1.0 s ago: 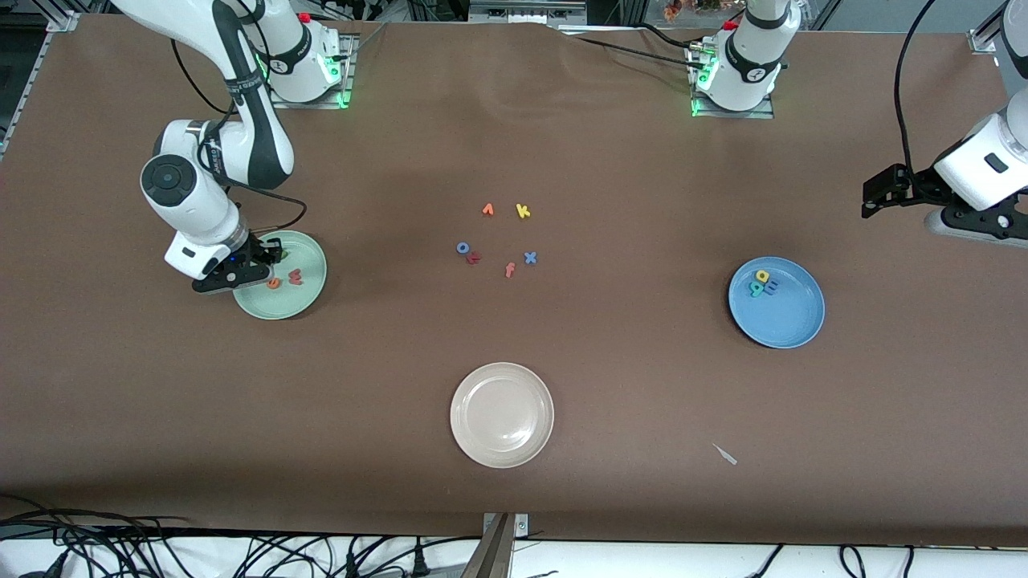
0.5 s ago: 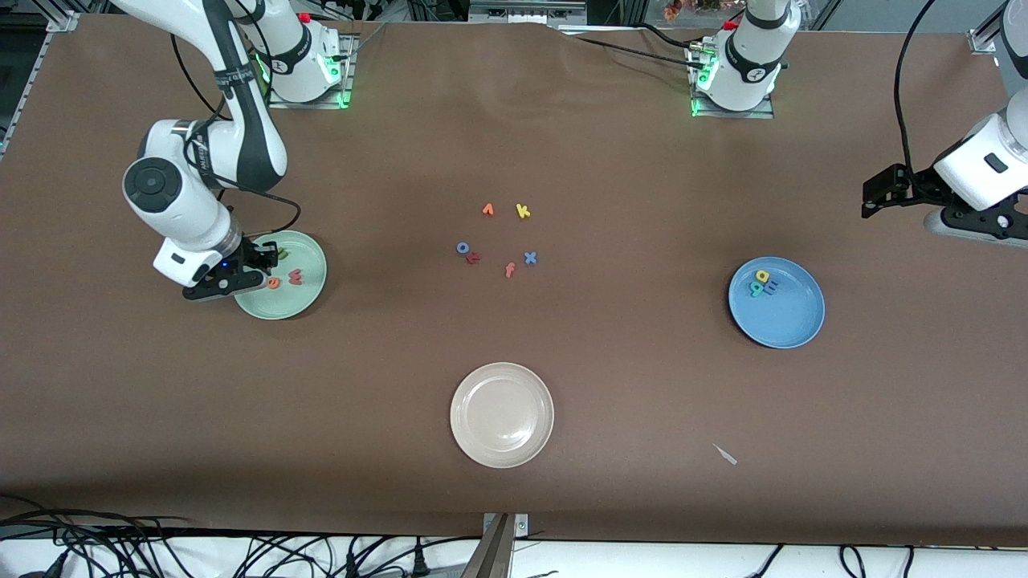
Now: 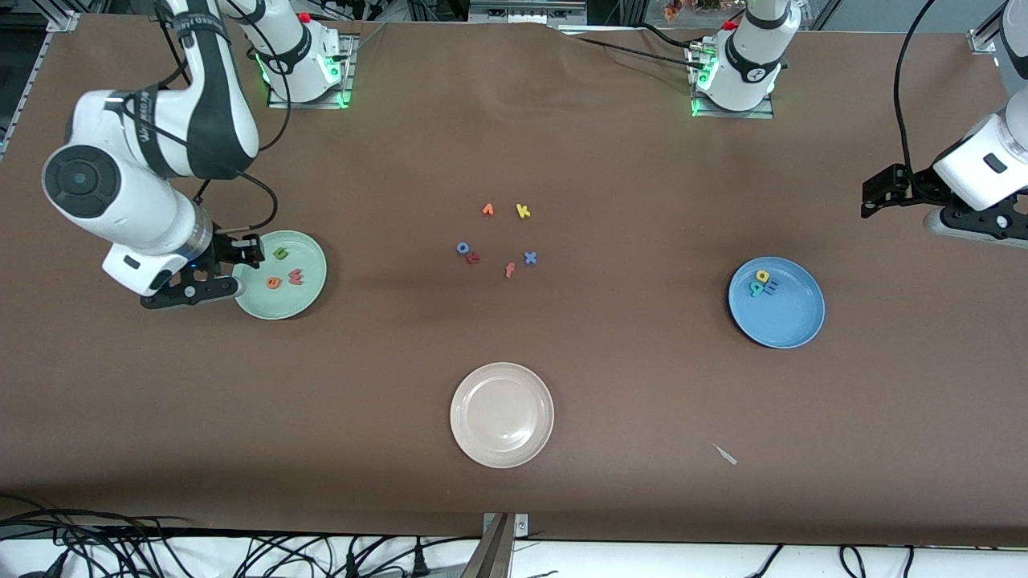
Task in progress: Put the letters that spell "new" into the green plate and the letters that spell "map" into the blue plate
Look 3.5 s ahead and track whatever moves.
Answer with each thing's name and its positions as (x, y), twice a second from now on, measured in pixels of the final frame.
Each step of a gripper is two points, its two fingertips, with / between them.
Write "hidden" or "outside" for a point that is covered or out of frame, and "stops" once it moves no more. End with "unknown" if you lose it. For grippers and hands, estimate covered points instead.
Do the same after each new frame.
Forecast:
robot's right gripper: (221, 270)/(255, 264) (175, 252)/(235, 242) (160, 238)/(216, 228) (135, 199)/(194, 191) (127, 188)/(187, 180) (108, 178)/(170, 171) (113, 182)/(175, 175) (115, 186)/(176, 179)

